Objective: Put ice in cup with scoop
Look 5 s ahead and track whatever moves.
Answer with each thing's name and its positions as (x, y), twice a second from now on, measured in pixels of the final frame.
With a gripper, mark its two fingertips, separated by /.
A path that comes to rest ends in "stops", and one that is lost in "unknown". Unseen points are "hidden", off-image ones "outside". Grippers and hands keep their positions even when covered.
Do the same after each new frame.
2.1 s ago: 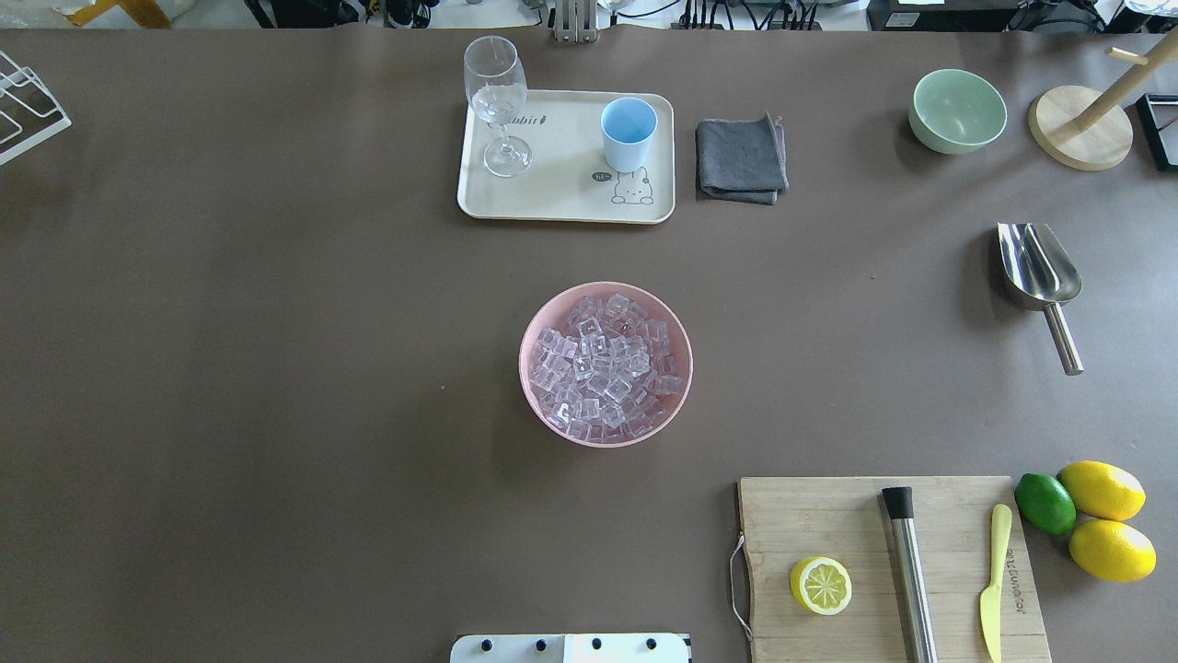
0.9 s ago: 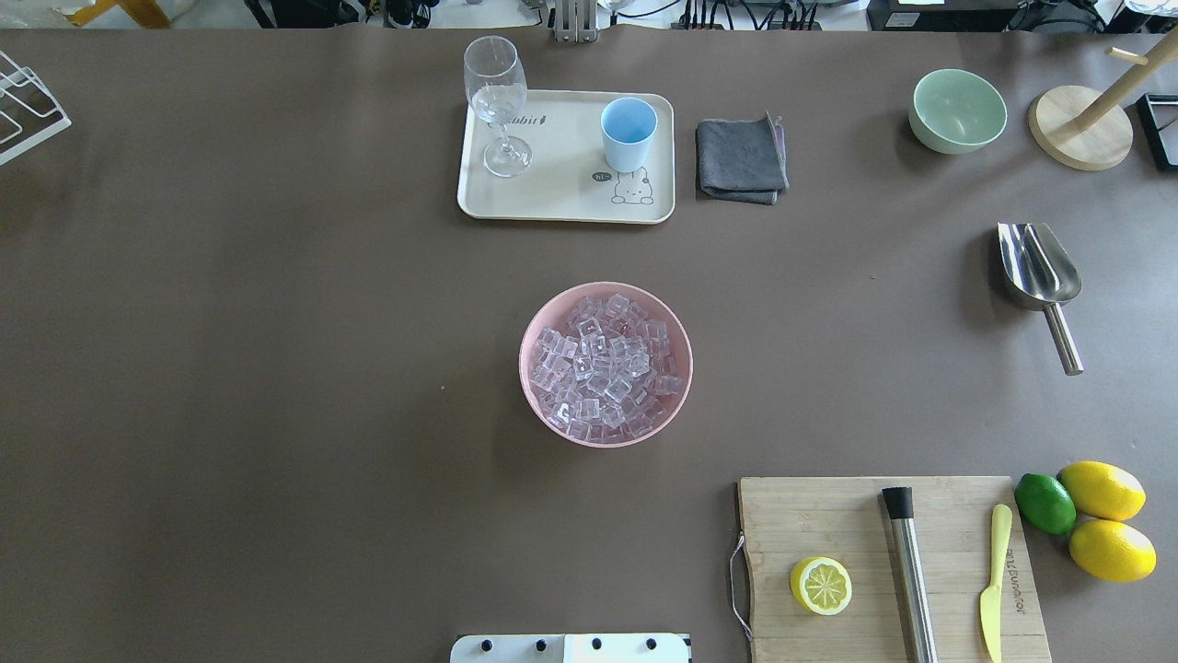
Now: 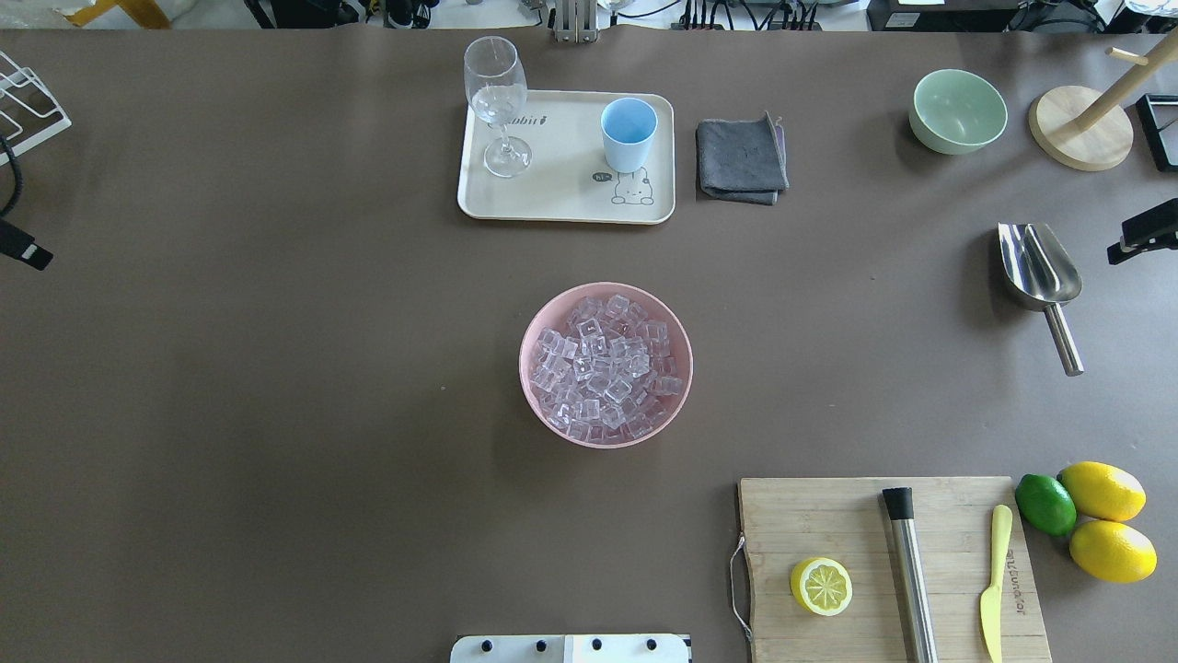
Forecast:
metal scoop: (1042, 285) (1042, 285) (1042, 285) (1042, 285) (1051, 285) (1039, 268) (999, 226) (952, 203) (892, 226) (858, 255) (822, 280)
robot's left gripper: outside/(49, 263) (138, 251)/(183, 291) (253, 298)/(288, 347) (342, 337)/(370, 393) (431, 351)/(452, 414) (468, 355)/(482, 420) (499, 349)/(503, 415) (512, 351)/(516, 415) (522, 348)/(529, 412) stops
robot's right gripper: (1106, 261)/(1174, 271) (1044, 306)/(1111, 316) (1024, 331)/(1090, 338) (1021, 343)/(1085, 348) (1041, 349)/(1059, 350) (1033, 336)/(1049, 336) (1002, 301)/(1016, 298) (982, 274)/(992, 264) (963, 275)/(967, 258) (946, 277)/(943, 259) (919, 271)/(914, 253)

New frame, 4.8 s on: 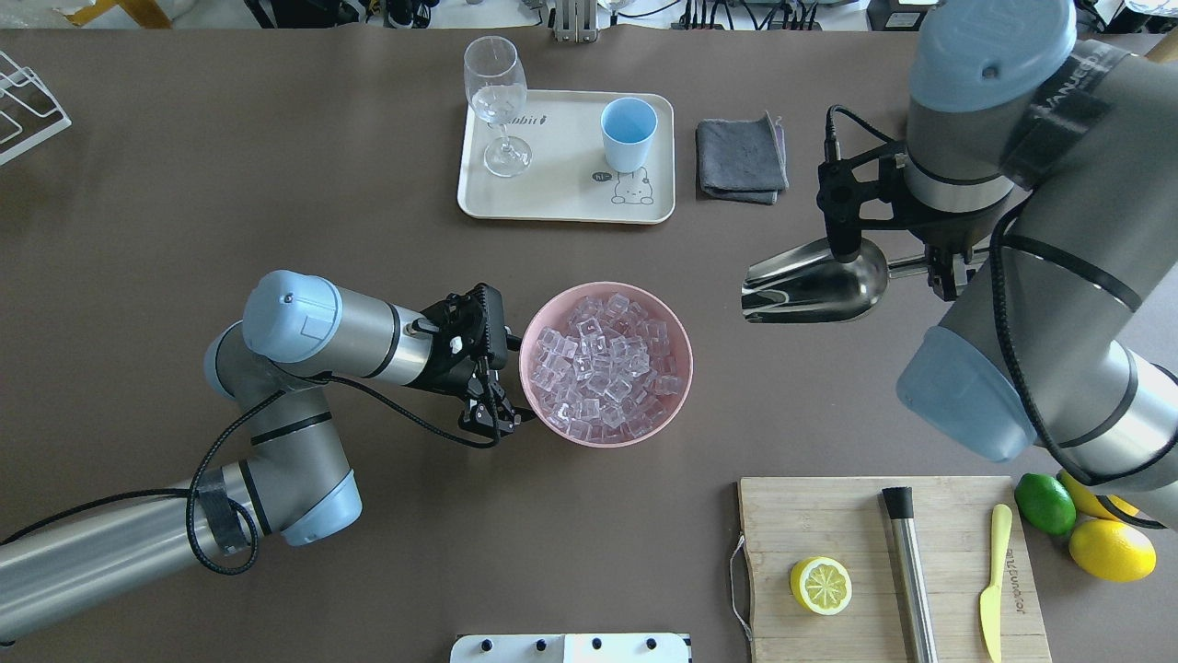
metal scoop: (845, 280) (791, 280) (767, 296) (746, 314) (732, 320) (715, 326) (694, 326) (665, 337) (641, 346) (623, 350) (619, 345)
small heap of clear ice cubes: (593, 346) (593, 346) (593, 346) (593, 346) (593, 346) (593, 346) hidden hidden hidden (561, 341) (565, 334)
clear ice cube: (550, 341) (550, 341) (550, 341) (550, 341) (550, 341) (550, 341) (550, 341) hidden hidden (528, 323) (533, 316)
robot's right gripper: (935, 283)/(931, 265) (889, 263)/(883, 245) (864, 282)/(857, 265) (835, 308)/(829, 290) (827, 315)/(821, 298) (811, 311)/(807, 294) (789, 307)/(786, 289) (758, 319)/(755, 303) (726, 338)/(723, 321) (719, 344)/(717, 328) (735, 351)/(734, 335)

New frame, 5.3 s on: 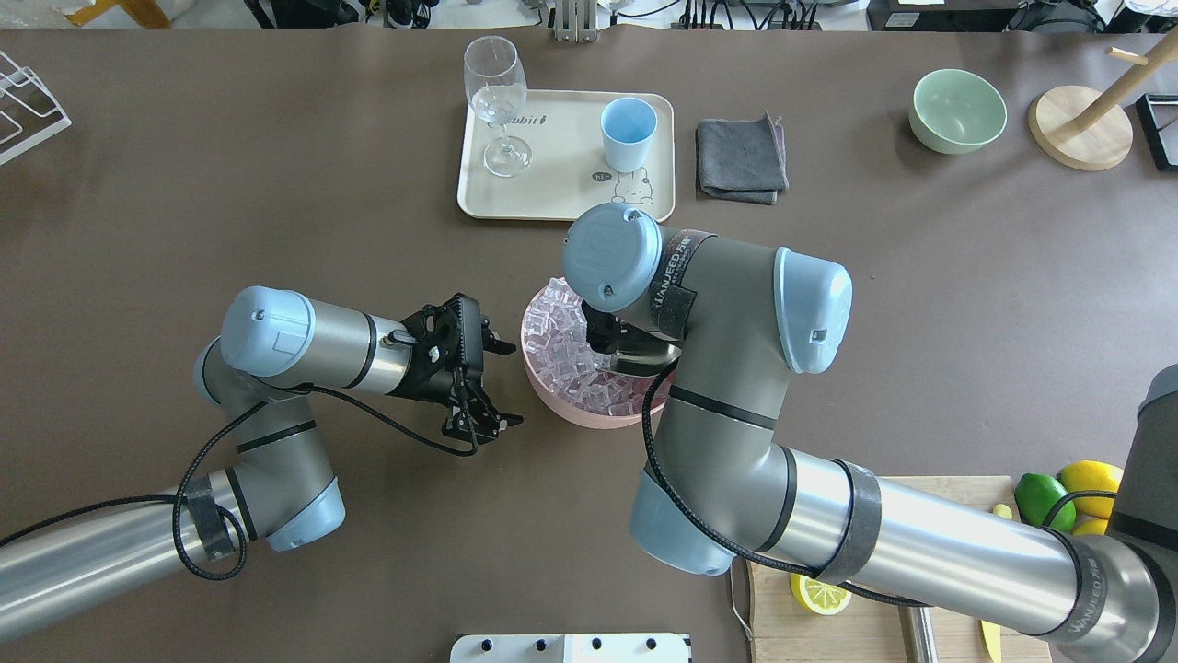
metal scoop: (620, 341) (625, 341) (628, 339) (630, 337) (640, 332) (664, 324) (713, 277) (751, 211) (742, 161) (725, 130) (709, 119)
small heap of clear ice cubes: (569, 328) (572, 324) (575, 324) (578, 324) (598, 324) (637, 325) (692, 281) (731, 212) (720, 160) (700, 128) (680, 117)
clear ice cube: (536, 311) (513, 310) (508, 321) (504, 333) stops
robot's left gripper: (512, 356)/(517, 422) (512, 358)/(517, 423) (512, 360)/(517, 425) (513, 360)/(518, 426) (514, 361)/(519, 426) (513, 361)/(518, 426) (513, 361)/(518, 426) (512, 359)/(517, 424) (501, 344)/(508, 409) (484, 321)/(493, 385) (447, 292)/(461, 355)
robot's right gripper: (732, 352)/(732, 335) (721, 351)/(722, 334) (727, 356)/(729, 338) (717, 359)/(719, 341) (715, 368)/(718, 350) (729, 365)/(734, 348) (772, 350)/(779, 336) (800, 277)/(810, 266) (792, 222)/(804, 213) (770, 183)/(783, 174) (757, 168)/(770, 159)

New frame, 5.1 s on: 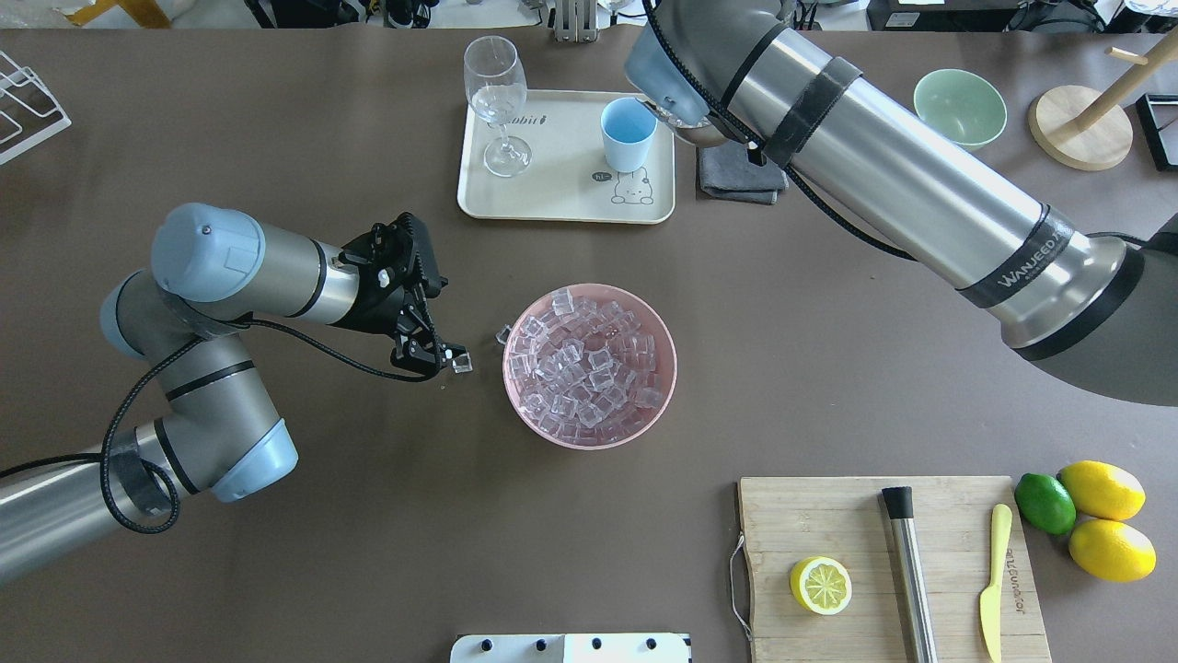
metal scoop: (707, 118) (695, 113) (697, 118) (707, 121) (748, 109) (898, 112) (1042, 138) (1114, 187) (1110, 237) (1086, 267) (1071, 287)
small heap of clear ice cubes: (677, 116) (658, 109) (633, 114) (618, 123) stops
robot's left gripper: (441, 289)/(456, 351) (392, 272)/(413, 332) (291, 223)/(325, 279) (138, 164)/(191, 212) outside/(53, 220) outside outside outside outside stops
robot's right gripper: (756, 167)/(769, 158) (744, 158)/(757, 149) (757, 163)/(768, 154) (760, 162)/(771, 153) (800, 151)/(812, 141) (955, 152)/(968, 143) (1090, 221)/(1108, 214) (1117, 270)/(1136, 270) (1108, 308)/(1125, 309) (1074, 341)/(1090, 342) (1070, 356)/(1086, 357)

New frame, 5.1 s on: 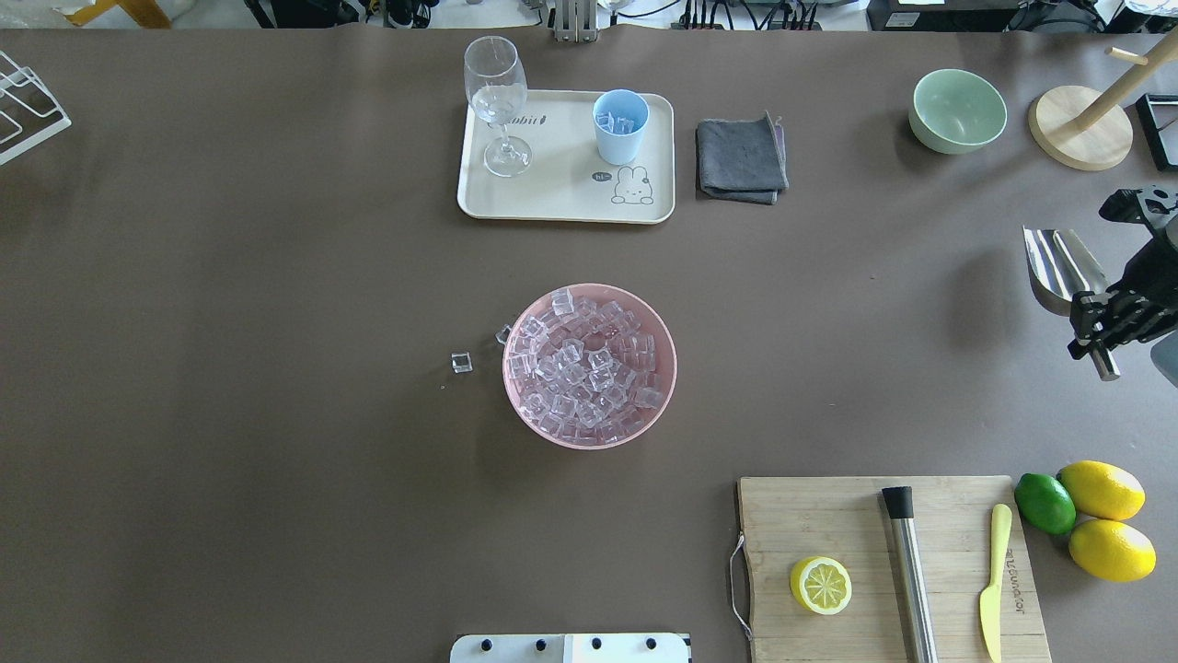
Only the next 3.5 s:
metal scoop: (1069, 289) (1059, 294) stops
robot's right gripper: (1070, 357)/(1085, 358) (1063, 360)/(1079, 361) (1053, 359)/(1079, 360) (1030, 342)/(1095, 344) (1054, 253)/(1125, 252) outside outside outside

